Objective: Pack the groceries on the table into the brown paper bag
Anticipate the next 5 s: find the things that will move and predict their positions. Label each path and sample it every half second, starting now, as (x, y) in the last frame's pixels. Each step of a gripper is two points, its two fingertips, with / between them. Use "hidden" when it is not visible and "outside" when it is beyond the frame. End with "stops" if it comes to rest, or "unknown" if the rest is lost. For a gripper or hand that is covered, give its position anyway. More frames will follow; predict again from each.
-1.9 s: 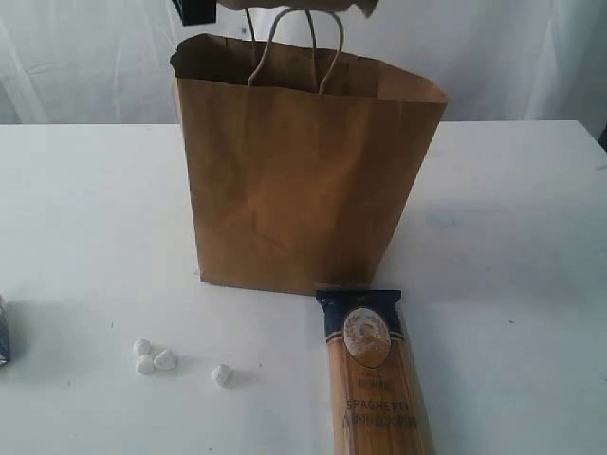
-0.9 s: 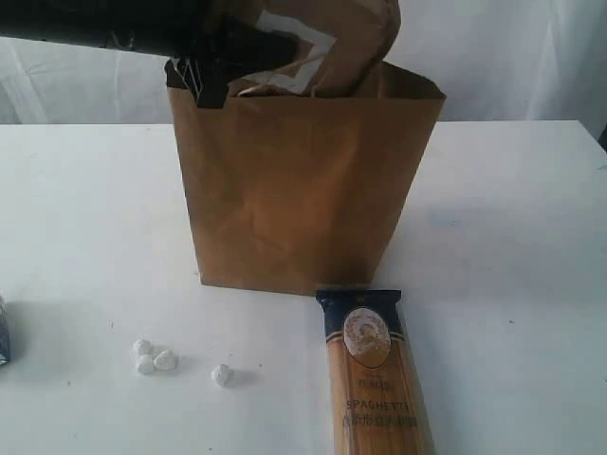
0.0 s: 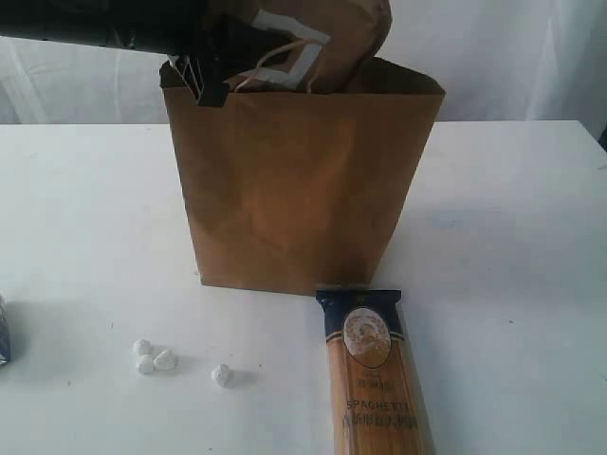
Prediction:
brown pouch with white square label: (303, 36) (305, 37) (323, 45) (353, 57) stops
robot's left gripper: (263, 8)/(288, 44) (266, 12)/(291, 46) (260, 5)/(290, 45) (257, 3)/(294, 46) outside outside outside outside outside outside outside

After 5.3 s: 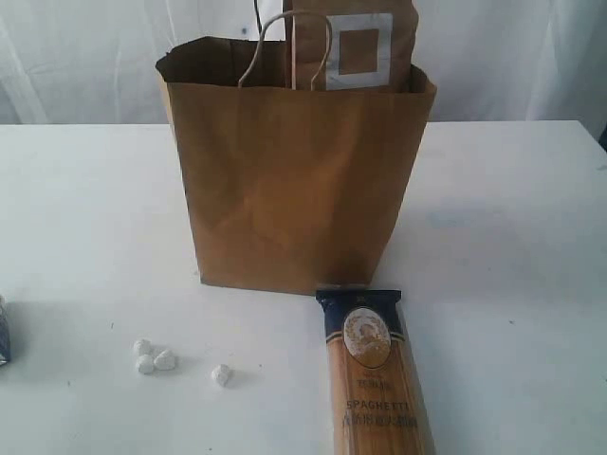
robot's right gripper: outside outside outside outside outside outside outside (431, 384)/(431, 384) (277, 341)/(281, 334) (213, 370)/(248, 322) (207, 399)/(241, 356)

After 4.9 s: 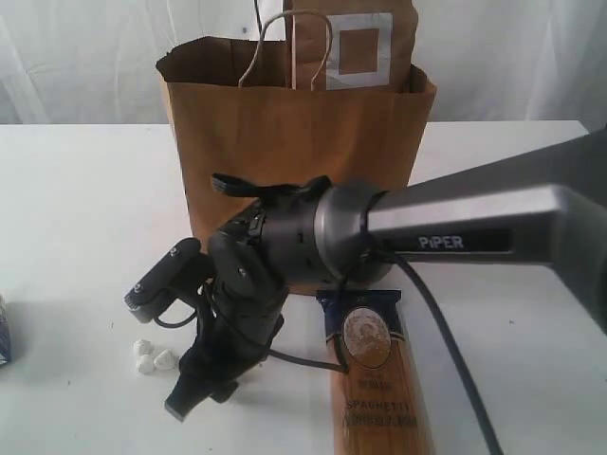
robot's right gripper: (204, 393)/(238, 350) (210, 385)/(226, 366) (149, 367)/(164, 351) outside outside (172, 17)/(195, 9) outside (218, 27)/(218, 27) (158, 430)/(158, 430) outside outside/(186, 453)

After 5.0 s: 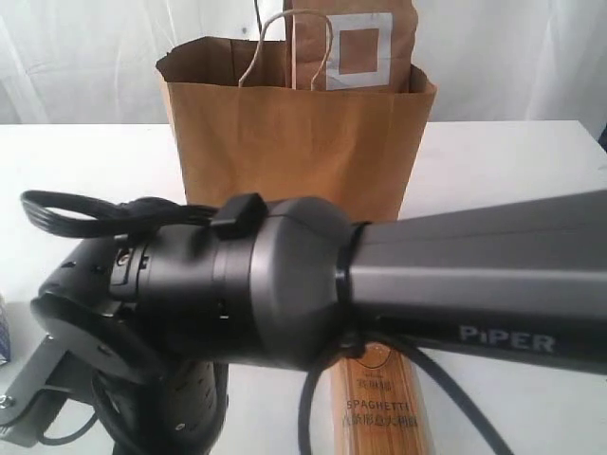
robot's right gripper: outside/(186, 453) outside/(164, 426) (162, 434)/(190, 398) (140, 359)/(167, 326) (129, 359)/(175, 316) (112, 361)/(157, 326) (140, 386)/(170, 361) (154, 373)/(166, 364) (160, 354)/(160, 354) (158, 350)/(158, 350) (127, 370)/(161, 342)

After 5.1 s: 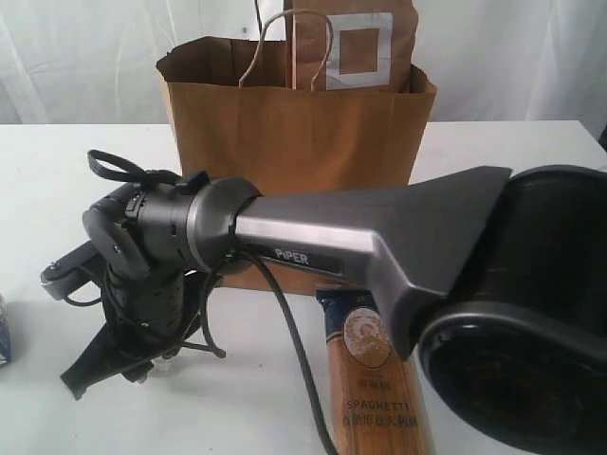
small white candy: (162, 361) hidden hidden hidden hidden (190, 63) hidden hidden hidden hidden hidden
robot's right gripper: (131, 379)/(165, 352) (150, 369)/(156, 363) (147, 355)/(148, 354) (127, 292)/(128, 291) (196, 23)/(198, 22) (187, 21)/(198, 15) (183, 44)/(222, 28) (183, 289)/(183, 289) (206, 373)/(206, 373) (164, 309)/(180, 299) (91, 319)/(135, 296)

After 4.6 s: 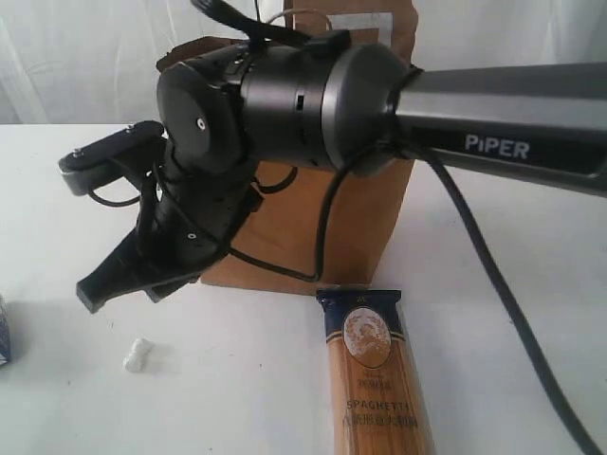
small white candy: (141, 348) (141, 348) (141, 348) (139, 348) (133, 337) (117, 223) hidden hidden hidden hidden hidden
small white candy: (134, 363) (134, 363) (133, 363) (126, 365) (122, 373) stops
robot's right gripper: (152, 302)/(176, 286) (95, 327)/(138, 303) (117, 341)/(153, 318) (116, 355)/(151, 331) (118, 346)/(131, 337) (96, 228)/(108, 219) outside (183, 9)/(190, 3) (212, 36)/(218, 33) (218, 61)/(247, 44) (162, 70)/(198, 50)

